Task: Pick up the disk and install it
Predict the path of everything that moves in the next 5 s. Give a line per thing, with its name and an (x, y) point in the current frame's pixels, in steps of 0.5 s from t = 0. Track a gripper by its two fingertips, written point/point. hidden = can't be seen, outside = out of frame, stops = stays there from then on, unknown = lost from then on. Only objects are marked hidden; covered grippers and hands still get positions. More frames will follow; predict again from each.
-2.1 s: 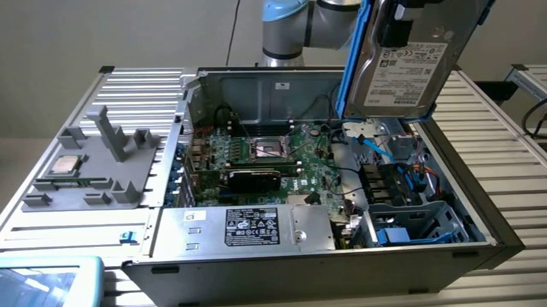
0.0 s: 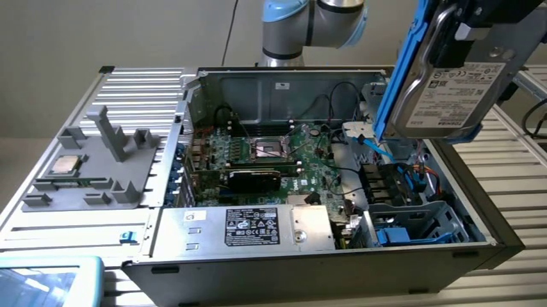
hard disk in blue caddy: (461, 67) (466, 71) (472, 75) (477, 79) (481, 85) (482, 89) (482, 91) (483, 92) (482, 94) (481, 96) (477, 105)
gripper: (431, 49)/(445, 63) (439, 52)/(455, 68) (447, 56)/(463, 72) (453, 61)/(470, 78) (453, 66)/(471, 83) (454, 71)/(471, 88) (455, 73)/(472, 91) (455, 73)/(472, 91) (454, 73)/(472, 91) (452, 78)/(469, 96) (448, 87)/(463, 105)

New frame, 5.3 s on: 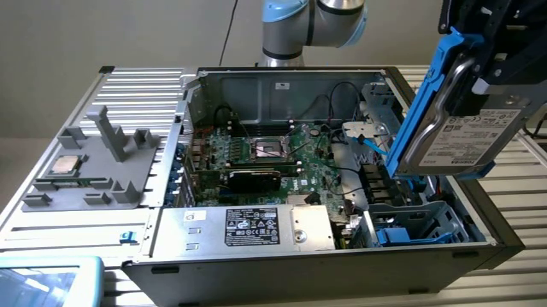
hard disk in blue caddy: (475, 111) (471, 120) (468, 129) (464, 137) (460, 145) (456, 153) (453, 159) (450, 164) (447, 170) stops
gripper: (445, 92)/(461, 111) (442, 102)/(457, 120) (440, 111)/(454, 130) (438, 121)/(452, 140) (436, 129)/(449, 149) (432, 136)/(445, 156) (429, 143)/(441, 163) (426, 150)/(438, 169) (423, 155)/(435, 174) stops

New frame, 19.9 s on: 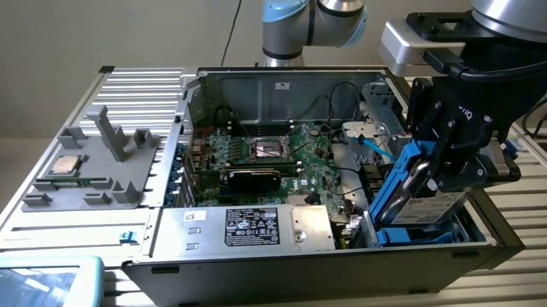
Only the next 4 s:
hard disk in blue caddy: (434, 189) (431, 194) (411, 221) (405, 229) stops
gripper: (413, 171)/(423, 191) (413, 171)/(423, 191) (411, 167)/(426, 194) (410, 164)/(428, 197) (410, 164)/(428, 197) (410, 164)/(428, 197) (410, 164)/(428, 197) (413, 161)/(430, 194) (420, 156)/(438, 188)

